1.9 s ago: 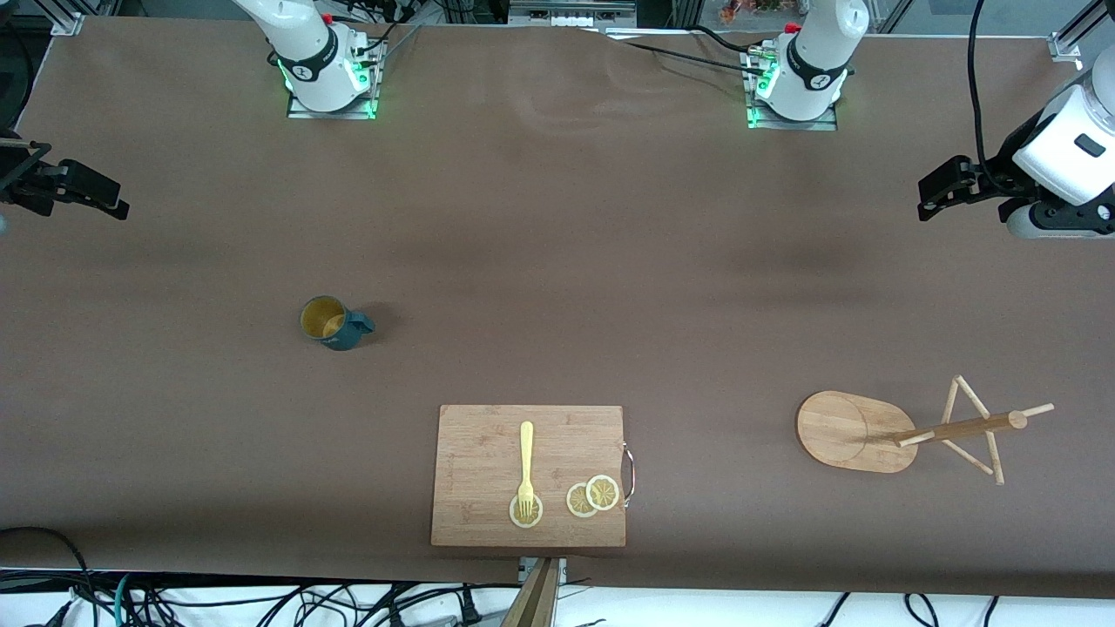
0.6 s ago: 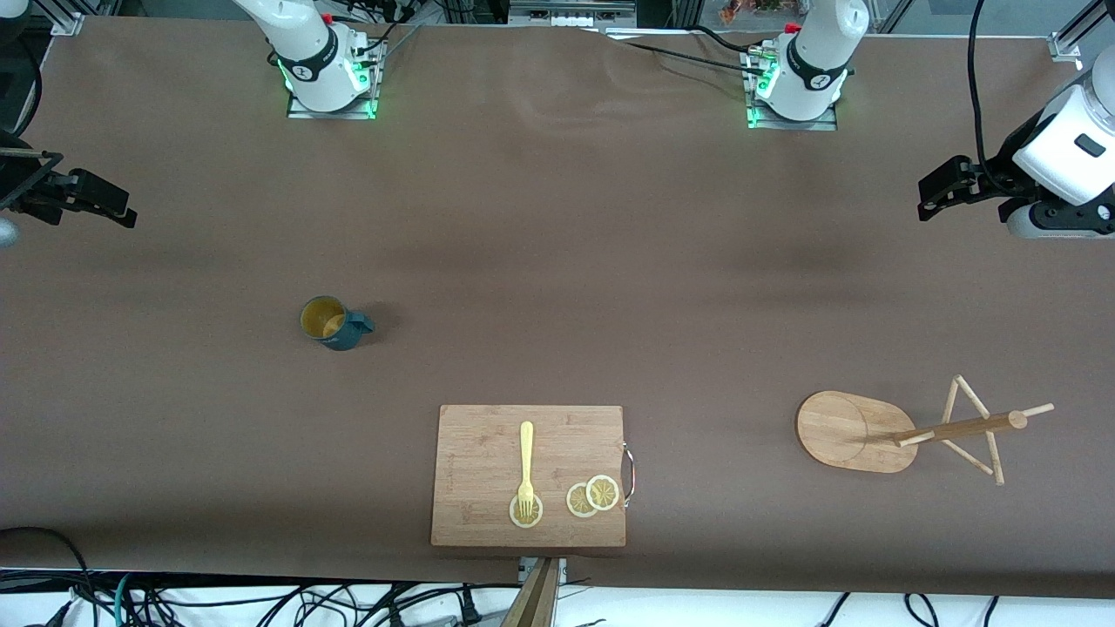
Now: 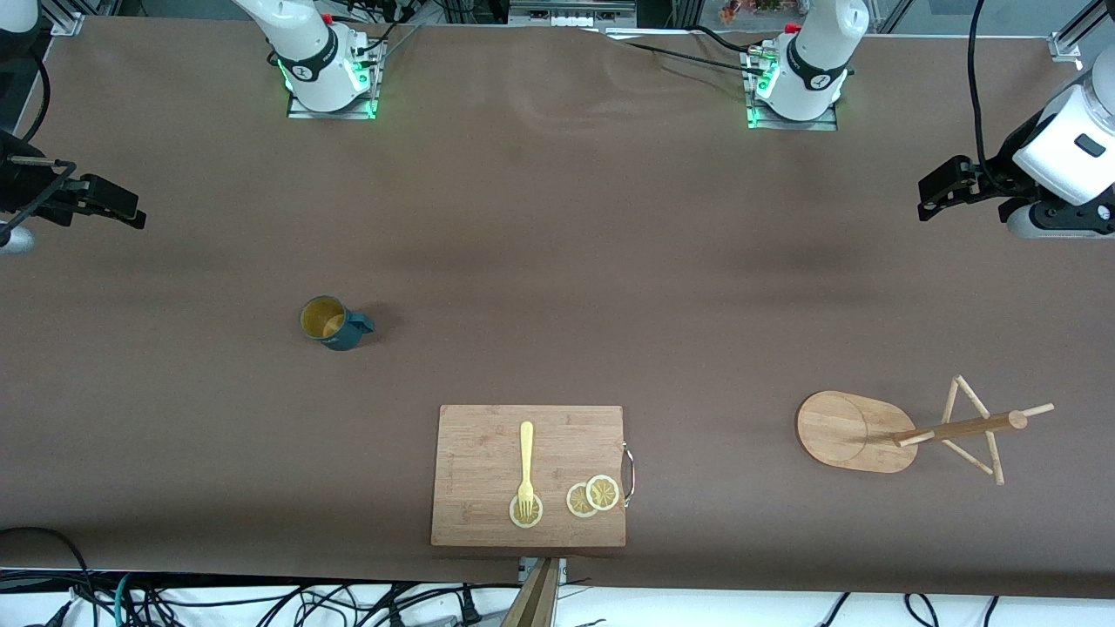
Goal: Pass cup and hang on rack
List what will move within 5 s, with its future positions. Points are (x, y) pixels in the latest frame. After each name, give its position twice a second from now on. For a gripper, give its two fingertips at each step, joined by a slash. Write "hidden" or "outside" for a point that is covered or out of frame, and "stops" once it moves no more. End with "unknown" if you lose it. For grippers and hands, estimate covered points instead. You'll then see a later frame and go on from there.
teal cup with yellow inside: (333, 324) (333, 324) (333, 324) (333, 324) (333, 324) (337, 324) (338, 330) (386, 321) (514, 293) (565, 291) (573, 291)
robot's left gripper: (923, 212)/(997, 214) (916, 211)/(989, 213) (916, 211)/(990, 213) (917, 211)/(990, 213) (917, 211)/(990, 213) (918, 211)/(992, 213) (921, 211)/(994, 213) (922, 212)/(995, 213) (929, 214)/(1002, 214) (933, 219)/(1006, 219) (900, 238)/(968, 239)
robot's right gripper: (72, 219)/(139, 222) (108, 233)/(173, 234) (195, 285)/(251, 283) (237, 309)/(288, 309) (281, 317)/(326, 318) (303, 325)/(316, 325) (305, 330)/(306, 330) (337, 321)/(339, 321) (483, 289)/(485, 290) (545, 288)/(547, 289) (536, 288)/(566, 292)

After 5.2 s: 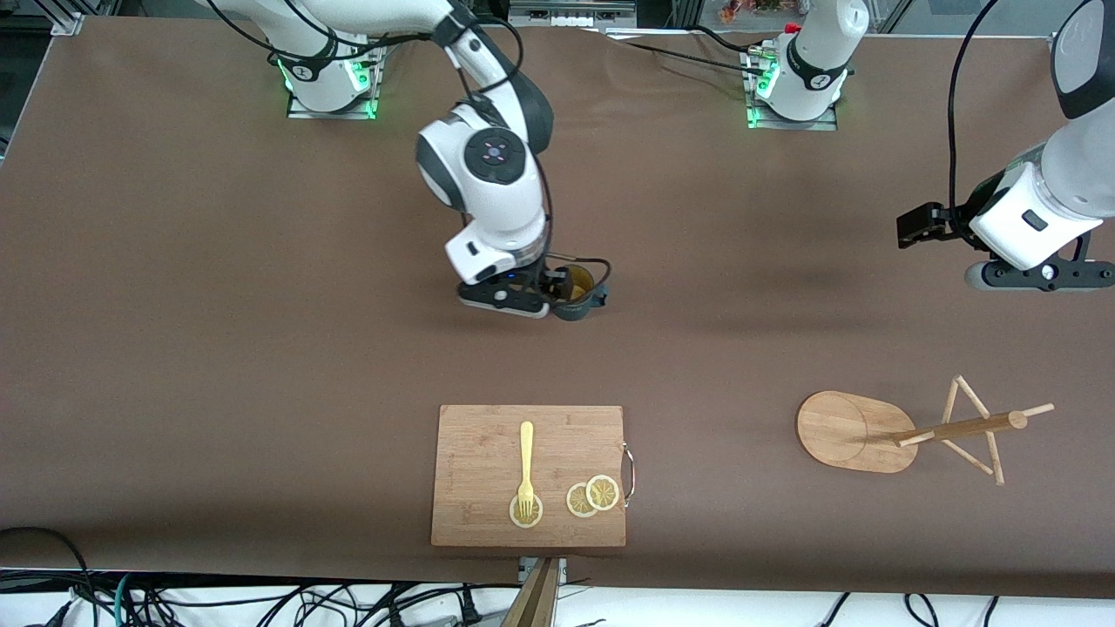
teal cup with yellow inside: (573, 291) (573, 291) (573, 291) (573, 291) (573, 291) (573, 291) (573, 291) (574, 292) (576, 293) (579, 295) (604, 309)
robot's left gripper: (902, 240)/(971, 241) (857, 288)/(913, 293) (787, 305)/(831, 312) (748, 303)/(774, 334) (702, 296)/(713, 339) (650, 269)/(657, 315) (611, 256)/(616, 300) (598, 266)/(604, 309) (594, 278)/(600, 314) (594, 297)/(596, 308) (610, 311)/(612, 321)
robot's right gripper: (503, 295)/(551, 305) (360, 286)/(421, 294) (184, 256)/(253, 247) (115, 242)/(185, 232) (118, 245)/(189, 233) (130, 247)/(197, 235) (96, 218)/(164, 215) (80, 210)/(149, 210) stops

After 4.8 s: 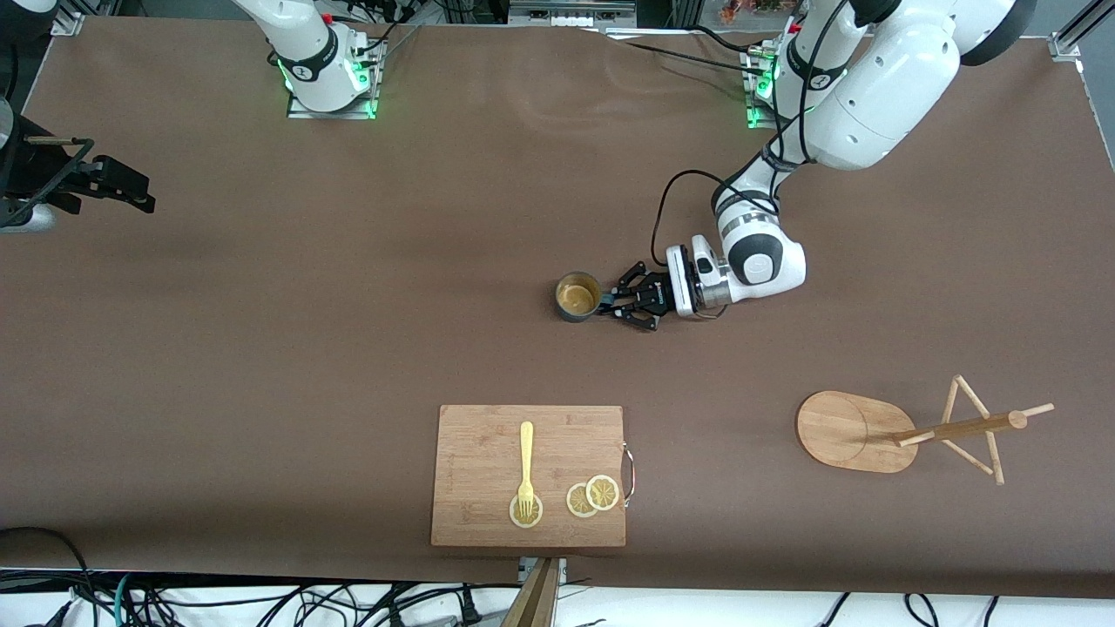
teal cup with yellow inside: (580, 296) (641, 329) (738, 350) (787, 327) (828, 301) (862, 275) (908, 283) (937, 313) (951, 331) (963, 346) (964, 357)
robot's left gripper: (599, 303)/(601, 312) (662, 329)/(665, 339) (752, 341)/(756, 350) (802, 319)/(805, 328) (848, 280)/(847, 288) (875, 254)/(871, 259) (928, 257)/(920, 259) (959, 289)/(950, 289) (964, 306)/(956, 305) (980, 320)/(971, 319) (983, 329)/(975, 328)

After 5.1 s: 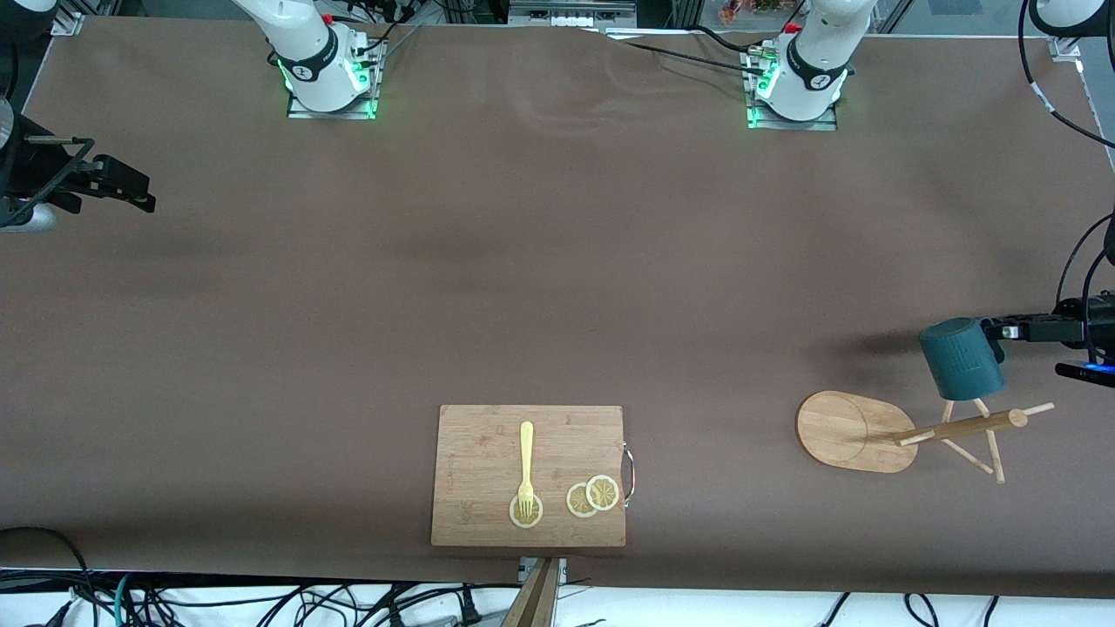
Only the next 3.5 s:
teal cup with yellow inside: (963, 359) (955, 373) (948, 393) stops
robot's left gripper: (981, 332)/(973, 330) (972, 345)/(965, 344) (980, 354)/(962, 352) (1005, 350)/(972, 348) (1055, 286)/(1037, 296) (1048, 175)/(1072, 199) (946, 116)/(1014, 132) (935, 169)/(1000, 180)

